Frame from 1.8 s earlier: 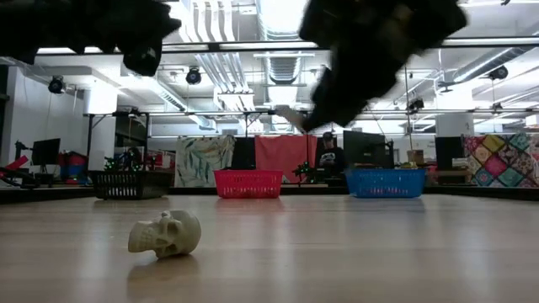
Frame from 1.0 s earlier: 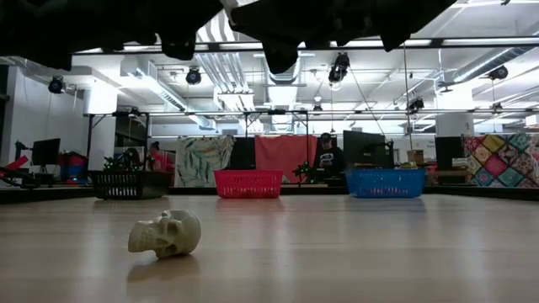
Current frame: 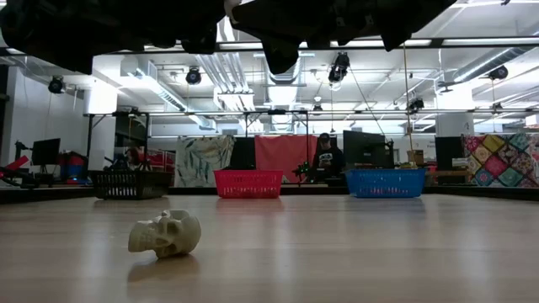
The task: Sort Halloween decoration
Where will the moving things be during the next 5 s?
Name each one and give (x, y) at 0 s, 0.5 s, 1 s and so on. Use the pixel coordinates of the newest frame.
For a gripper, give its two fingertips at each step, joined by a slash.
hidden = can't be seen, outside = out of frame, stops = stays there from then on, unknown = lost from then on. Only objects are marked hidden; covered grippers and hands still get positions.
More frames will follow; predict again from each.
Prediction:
robot's left gripper: outside outside (237, 1)/outside (205, 81)/(205, 82) (157, 134)/(159, 135) (145, 164)/(146, 165) (145, 165)/(147, 168) (150, 150)/(153, 153) (183, 91)/(186, 90) (162, 40)/(157, 36) (140, 52)/(131, 47)
robot's right gripper: (236, 15)/(235, 16) (236, 15)/(233, 21) (240, 28)/(234, 44) (259, 67)/(260, 76) (259, 61)/(260, 71) (261, 65)/(263, 75) (262, 67)/(264, 77) (265, 68)/(267, 79) (273, 58)/(272, 70) (274, 26)/(274, 41) outside

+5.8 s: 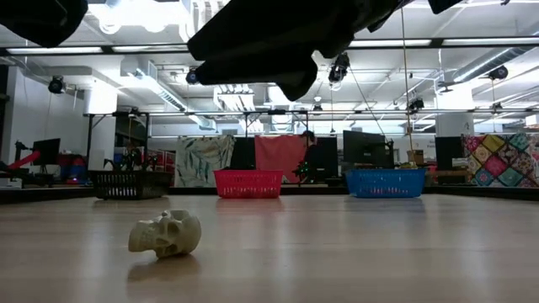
beige miniature skull: (166, 233) (166, 233) (166, 233) (165, 233) (163, 233) (167, 232) (165, 232) (194, 158) (225, 105) (258, 133) (253, 148)
robot's left gripper: (56, 16)/outside (50, 10)/outside (51, 8)/outside (51, 6)/outside (52, 7)/outside (51, 7)/outside (51, 7)/outside (52, 1)/outside outside (131, 0)/outside (142, 7)/(134, 4)
robot's right gripper: (200, 39)/(203, 61) (199, 52)/(205, 85) (182, 132)/(192, 150) (159, 208)/(174, 211) (160, 224)/(172, 222) (162, 224)/(170, 222) (163, 223)/(169, 222) (168, 129)/(174, 137) (218, 102)/(221, 105) (260, 134)/(263, 134) (250, 142)/(252, 142)

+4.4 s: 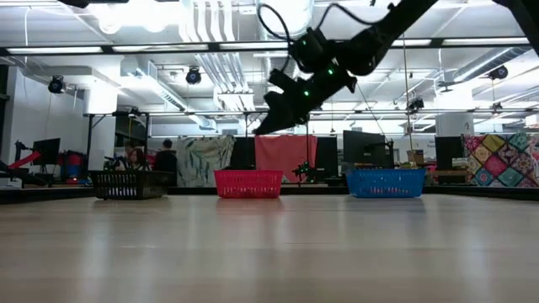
beige miniature skull: (259, 130) (254, 145) (251, 157) hidden hidden hidden hidden hidden hidden hidden hidden
robot's left gripper: outside (142, 8)/(134, 4) (144, 8)/(137, 4) (154, 14)/(149, 11) (203, 20)/(198, 20) (189, 32)/(187, 31) (172, 46)/(170, 44) (164, 44)/(161, 42) (156, 27)/(152, 24) (137, 21)/(133, 17) (132, 40)/(127, 36)
robot's right gripper: (256, 132)/(259, 132) (252, 141)/(254, 142) (251, 160)/(254, 161) (248, 145)/(252, 147) (248, 85)/(247, 88) (291, 59)/(288, 63) (318, 66)/(313, 71) (340, 67)/(334, 71) (364, 66)/(358, 70) (376, 57)/(370, 61) (379, 61)/(372, 66)

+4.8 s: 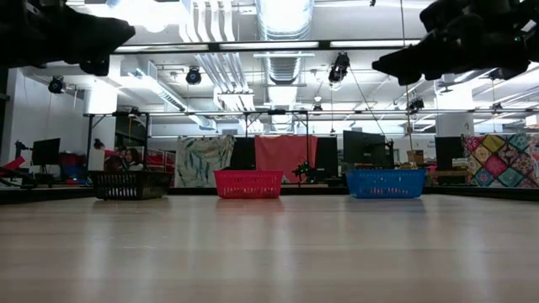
robot's left gripper: (132, 29)/(128, 25) (130, 37)/(125, 33) (130, 38)/(125, 34) (131, 42)/(127, 38) (133, 57)/(128, 52) stops
robot's right gripper: (378, 61)/(371, 66) (384, 57)/(378, 62) (394, 54)/(387, 58) (411, 50)/(404, 55) (421, 71)/(413, 74) (419, 84)/(412, 86) (419, 81)/(412, 91) (418, 82)/(412, 92) (411, 92)/(411, 101) (416, 86)/(414, 94) (415, 91)/(413, 99)

